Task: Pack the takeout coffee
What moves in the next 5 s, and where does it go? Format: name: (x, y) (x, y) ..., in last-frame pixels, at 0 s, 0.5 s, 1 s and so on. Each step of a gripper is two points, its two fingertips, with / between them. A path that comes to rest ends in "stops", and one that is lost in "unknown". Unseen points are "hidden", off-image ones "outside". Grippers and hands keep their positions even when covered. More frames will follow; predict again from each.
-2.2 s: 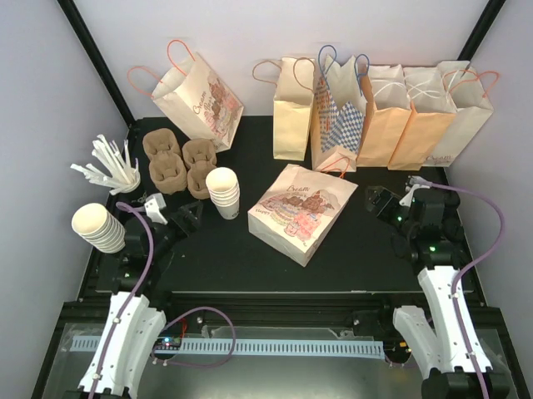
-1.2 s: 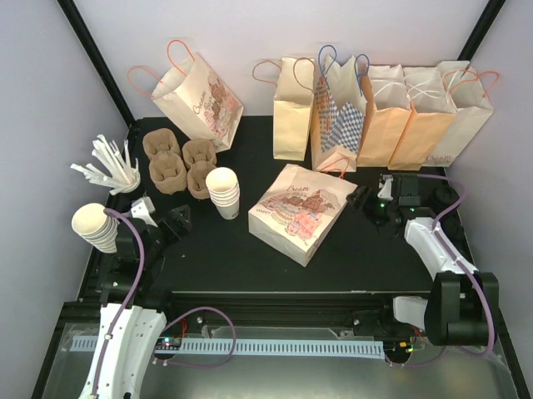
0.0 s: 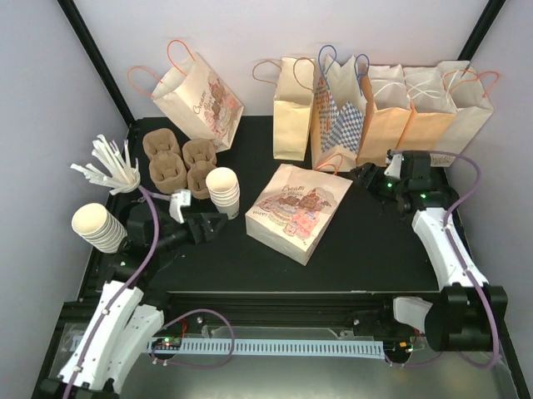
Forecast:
Cream Bear paper bag: (297, 213) (301, 209) (313, 198) (308, 167) (276, 173) (272, 175) (273, 175) (273, 175) (273, 175) (273, 175) (280, 170)
left gripper: (226, 214)/(227, 220) (243, 226)/(243, 233) (243, 222)/(242, 228) (236, 205)/(233, 216) (237, 202)/(232, 217) (233, 202)/(228, 218) (233, 180)/(228, 196) (246, 147)/(240, 163) (263, 130)/(257, 143) (269, 124)/(264, 134) (270, 119)/(266, 127)
right gripper: (350, 173)/(354, 169) (343, 178)/(347, 174) (348, 167)/(351, 163) (332, 167)/(342, 160) (323, 178)/(343, 168) (328, 165)/(352, 158) (316, 153)/(333, 147) (294, 153)/(304, 144) (283, 156)/(298, 143) (287, 153)/(295, 146) (304, 175)/(309, 170)

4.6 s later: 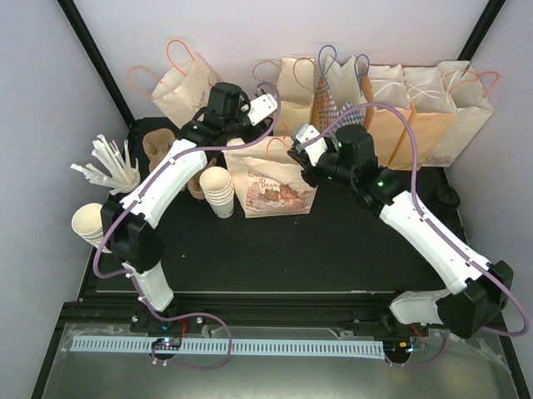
Cream Bear paper bag: (273, 175) (282, 168) (293, 169) (305, 195) (306, 200) (306, 202) (309, 206) (315, 203) (309, 203) (308, 201) (312, 209)
left gripper: (272, 125)/(267, 133) (270, 117)/(266, 125) (275, 122)/(271, 130) (300, 165)/(296, 171) (307, 173)/(305, 177) (311, 177)/(309, 181) (321, 182)/(319, 186) (325, 183)/(324, 188) (327, 183)/(325, 187) (329, 187)/(327, 191) (325, 195)/(323, 199)
right gripper: (288, 152)/(294, 147) (309, 183)/(314, 178) (329, 210)/(333, 206) (339, 220)/(344, 215) (339, 216)/(350, 210) (317, 214)/(324, 209) (303, 231)/(309, 226) (304, 236)/(309, 227) (295, 238)/(301, 228) (293, 232)/(301, 224) (289, 230)/(297, 219)

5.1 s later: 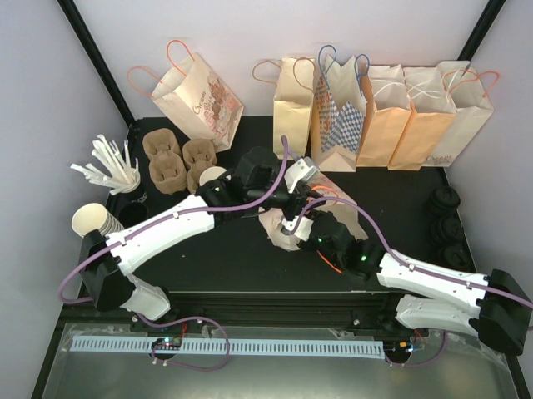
Cream Bear paper bag: (313, 212) (310, 217) (305, 232) (299, 242) (298, 238) (303, 226) (309, 218) (304, 223) (300, 231) (298, 240) (299, 240)
left gripper: (324, 197)/(321, 201) (322, 198)/(320, 202) (322, 197)/(320, 201) (324, 196)/(323, 200) (323, 194)/(322, 199) (322, 193)/(320, 197) (327, 191)/(325, 195) (328, 187)/(326, 191) (330, 190)/(329, 194) (334, 194)/(332, 199) (337, 193)/(335, 197)
right gripper: (287, 229)/(296, 219) (286, 232)/(294, 220) (285, 235)/(293, 222) (281, 247)/(287, 231) (280, 242)/(288, 228) (284, 225)/(297, 215) (295, 216)/(309, 207) (292, 212)/(306, 204) (281, 224)/(293, 214) (275, 241)/(285, 227) (280, 243)/(290, 229)

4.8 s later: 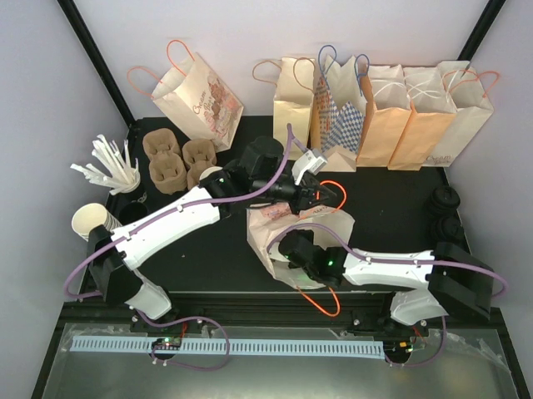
Cream Bear paper bag: (299, 244) (298, 233) (300, 221) (302, 209) (304, 198) (310, 190) (315, 178) stops
left gripper: (337, 195)/(336, 199) (336, 189)/(334, 193) (328, 178)/(326, 183) (320, 168)/(318, 173) (313, 158)/(310, 165) (281, 148)/(273, 167) (214, 155)/(210, 178) (208, 175)/(209, 190) (207, 179)/(208, 191) (204, 179)/(205, 188) (207, 178)/(205, 185)
right gripper: (277, 246)/(286, 232) (287, 236)/(296, 223) (306, 221)/(312, 210) (324, 206)/(329, 198) (341, 191)/(344, 186) (347, 177)/(350, 172) (351, 164)/(353, 157) (359, 172)/(359, 157) (361, 186)/(360, 166) (360, 193)/(357, 172) (360, 193)/(357, 172)

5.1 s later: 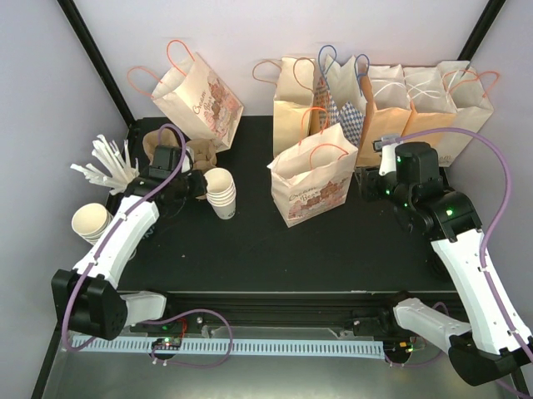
white paper cup: (218, 185) (218, 185) (219, 188) (218, 172) (236, 186) (273, 254) (275, 249) (276, 242) stops
left gripper: (207, 179)/(205, 185) (207, 179)/(205, 185) (208, 180)/(206, 187) (203, 165)/(201, 172) (217, 178)/(214, 183) (261, 239)/(257, 245) (264, 235)/(259, 243) (265, 228)/(261, 239) stops
right gripper: (360, 193)/(357, 172) (360, 193)/(357, 172) (361, 193)/(359, 172) (363, 194)/(359, 172) (368, 216)/(362, 191) (350, 231)/(352, 211) (374, 225)/(371, 208) (400, 217)/(392, 203) (428, 228)/(425, 214) (448, 235)/(449, 220) (455, 235)/(456, 222)

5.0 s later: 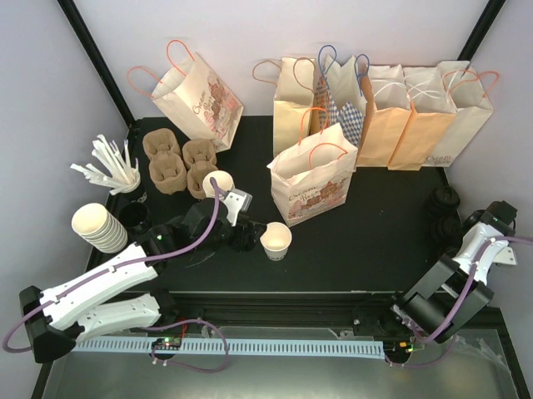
black cup lid: (449, 227) (449, 227) (449, 227) (418, 204) (386, 181) (317, 224) (285, 230) (275, 233) stops
left gripper: (266, 226)/(261, 238) (269, 228)/(262, 239) (270, 232)/(263, 243) (267, 230)/(261, 240) (264, 228)/(259, 238) (250, 221)/(246, 233) (253, 225)/(249, 237) (256, 231)/(252, 242) (260, 235)/(258, 245) (259, 235)/(258, 244) (255, 232)/(254, 242)
right gripper: (455, 234)/(456, 222) (456, 232)/(457, 224) (456, 230)/(457, 224) (424, 209)/(425, 202) (391, 188)/(392, 180) (325, 227)/(325, 220) (295, 233)/(294, 226) (285, 236)/(283, 228) stops

